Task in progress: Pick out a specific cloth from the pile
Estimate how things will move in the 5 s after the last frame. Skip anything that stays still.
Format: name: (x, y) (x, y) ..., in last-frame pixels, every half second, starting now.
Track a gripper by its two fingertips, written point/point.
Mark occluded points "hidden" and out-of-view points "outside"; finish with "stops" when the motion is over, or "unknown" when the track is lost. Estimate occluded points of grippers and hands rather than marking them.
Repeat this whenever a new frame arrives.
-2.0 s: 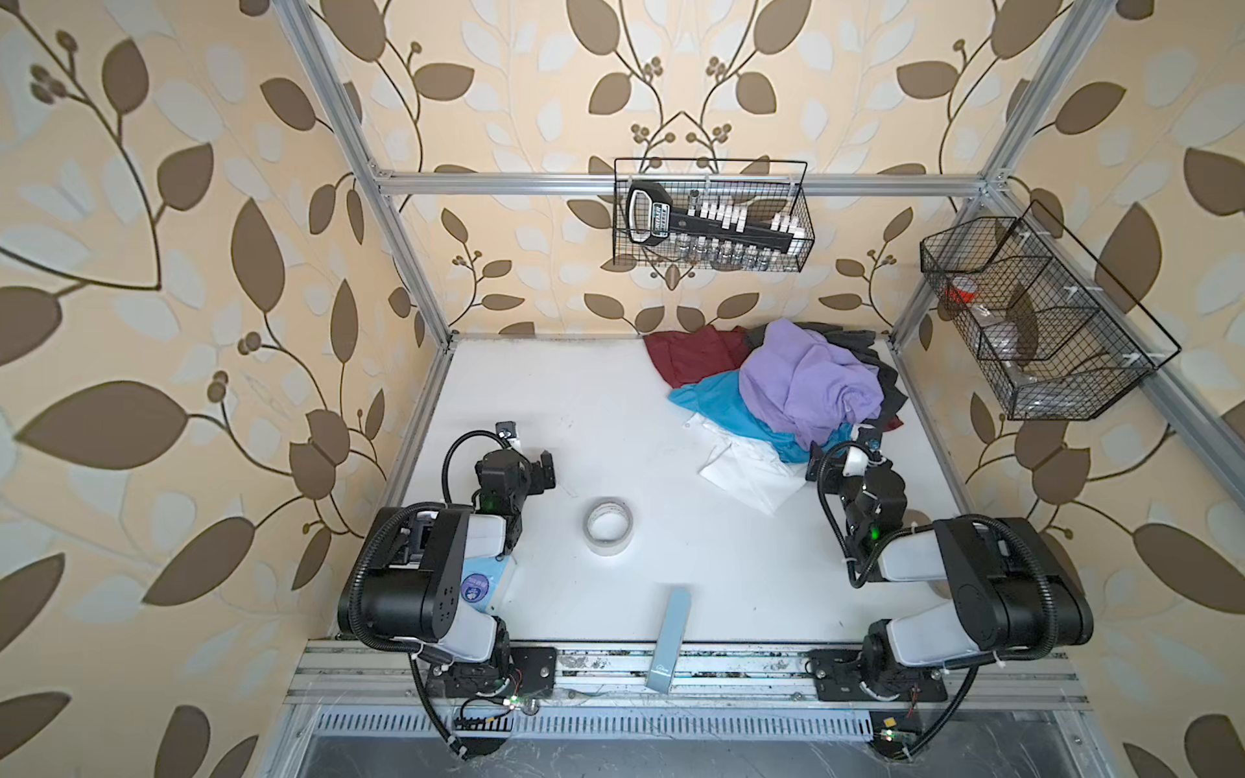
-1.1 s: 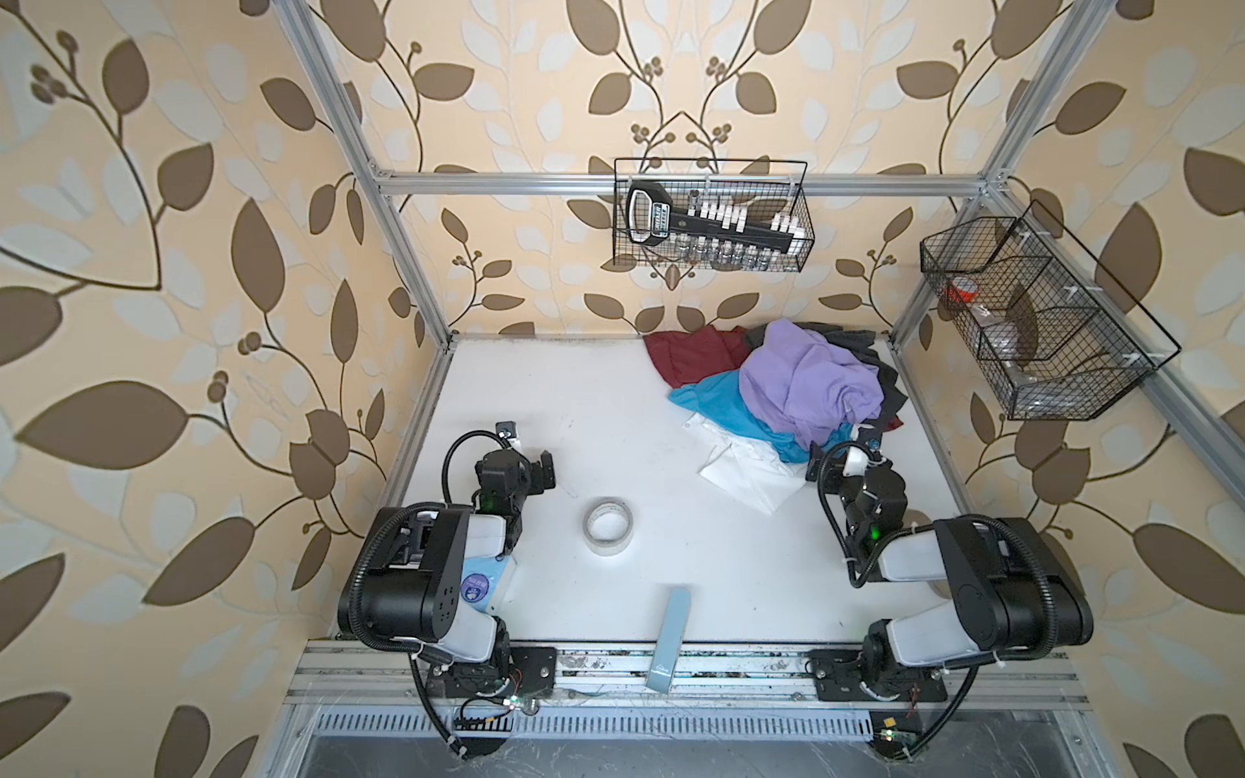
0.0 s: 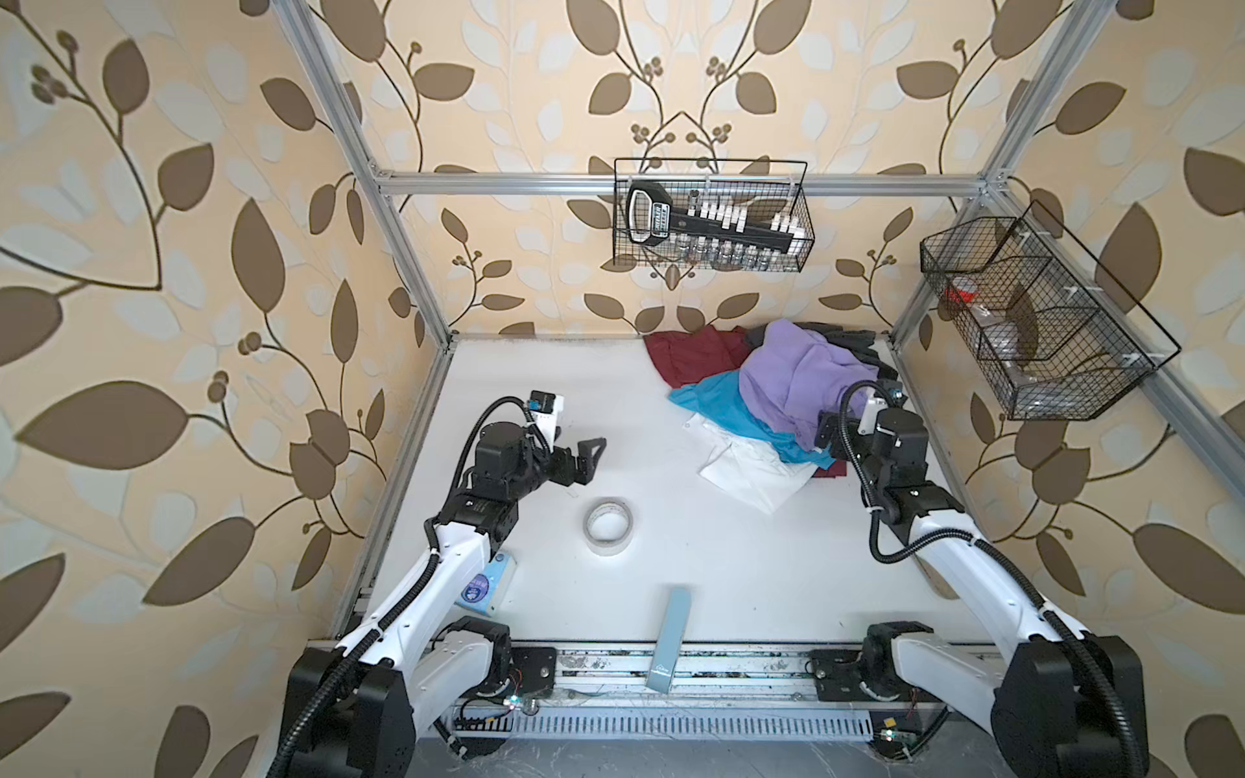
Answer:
teal cloth: (755, 414) (755, 414) (755, 414) (755, 414) (756, 416) (757, 416) (771, 412) (784, 397) (783, 373) (775, 363) (660, 344)
left gripper: (564, 428)/(605, 440) (603, 460)/(634, 485) (615, 471)/(643, 499) (618, 473)/(644, 503) (619, 473)/(644, 504) (621, 475)/(646, 506) (621, 475)/(646, 506) (620, 474)/(646, 505) (619, 472)/(645, 504) (614, 464)/(642, 499) (607, 461)/(638, 500)
right gripper: (821, 416)/(860, 418) (727, 426)/(754, 412) (698, 415)/(719, 397) (700, 407)/(713, 394) (705, 403)/(712, 396) (706, 401)/(712, 395) (725, 374)/(731, 369) (761, 335)/(766, 330) (795, 291)/(800, 286) (794, 263)/(799, 257) (659, 244)/(663, 239)

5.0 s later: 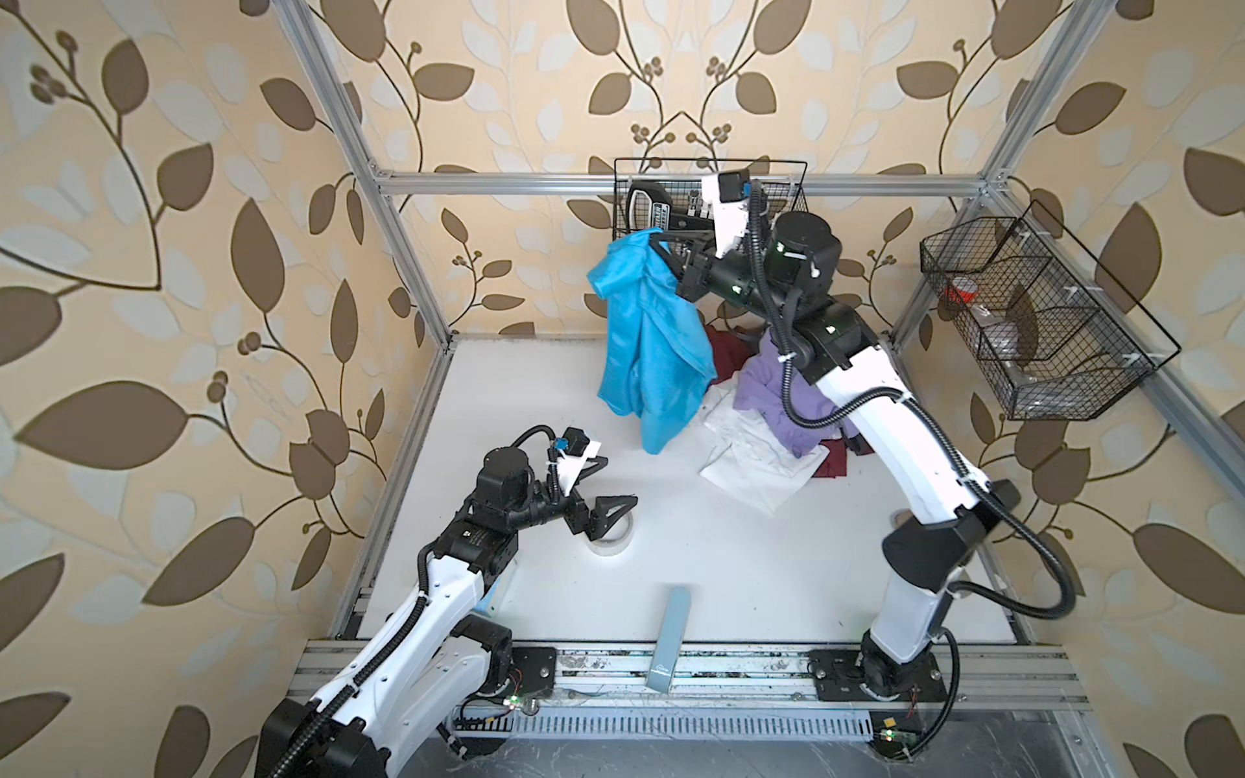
teal cloth: (652, 342) (572, 375) (571, 420) (569, 425) (544, 422) (533, 416) stops
left gripper: (607, 461)/(638, 500) (609, 463)/(638, 500) (609, 463)/(638, 502) (609, 464)/(638, 502) (609, 465)/(638, 502) (609, 465)/(638, 502) (611, 467)/(640, 504) (609, 465)/(642, 504) (540, 455)/(579, 460) (504, 451)/(545, 454) (511, 454)/(550, 458)
right gripper: (650, 243)/(654, 237) (595, 303)/(599, 298) (590, 386)/(594, 380) (595, 422)/(599, 416) (569, 431)/(573, 425) (556, 425)/(559, 416) (584, 432)/(580, 413) (706, 440)/(708, 422) (821, 440)/(858, 439) (826, 451)/(863, 453) (817, 449)/(854, 451)

